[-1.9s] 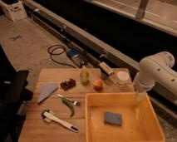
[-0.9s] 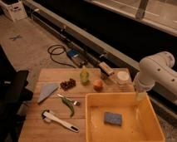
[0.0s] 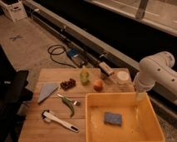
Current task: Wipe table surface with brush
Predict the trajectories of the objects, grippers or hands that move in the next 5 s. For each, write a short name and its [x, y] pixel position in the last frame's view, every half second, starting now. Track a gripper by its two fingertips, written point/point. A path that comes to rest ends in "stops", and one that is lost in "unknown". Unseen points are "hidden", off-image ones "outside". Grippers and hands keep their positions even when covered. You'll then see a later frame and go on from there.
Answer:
robot's right gripper: [137, 101]/[133, 85] [136, 99]/[132, 83] [119, 94]/[113, 79] [102, 95]/[96, 80] [102, 95]/[96, 80] [97, 93]/[91, 78] [78, 99]/[71, 85] [66, 111]/[57, 98] [66, 111]/[57, 98] [61, 115]/[53, 103] [58, 121]/[50, 108]

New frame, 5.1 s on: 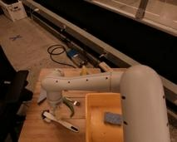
white dish brush with black bristles: [59, 121] [59, 121] [59, 121] [59, 121] [59, 121] [59, 120] [55, 121] [53, 124] [52, 124] [49, 123] [46, 122]
robot's right gripper: [58, 121]/[50, 109] [57, 122]/[50, 109] [55, 128]/[51, 113] [56, 130]/[54, 114] [58, 128]/[57, 114] [58, 124]/[58, 120] [53, 123]/[53, 121] [53, 126]/[52, 125] [57, 127]/[57, 126] [57, 121]/[57, 119] [48, 120]/[47, 119]

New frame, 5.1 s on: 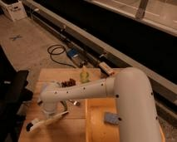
white dish brush with black bristles: [46, 121] [51, 129] [56, 127] [56, 127] [56, 127] [56, 127] [53, 125] [49, 123] [47, 121] [50, 123] [54, 121]
robot's right gripper: [45, 126]/[45, 125] [52, 131]/[52, 130] [56, 129]/[56, 128] [56, 129]/[56, 128] [56, 129]/[56, 128] [56, 129]/[56, 128] [56, 128]/[56, 127] [49, 125]/[49, 124] [47, 124]/[46, 123] [50, 127]/[49, 125] [55, 124]/[54, 123]

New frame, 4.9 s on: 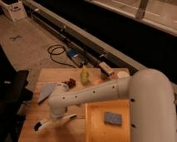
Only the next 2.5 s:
white dish brush with black bristles: [54, 122] [54, 115] [49, 116] [56, 123] [58, 117] [59, 114]
robot's right gripper: [53, 125]/[53, 124] [54, 119]/[53, 117] [49, 119]/[48, 118] [55, 126]/[55, 125] [60, 120]/[60, 119] [55, 117]/[55, 116]

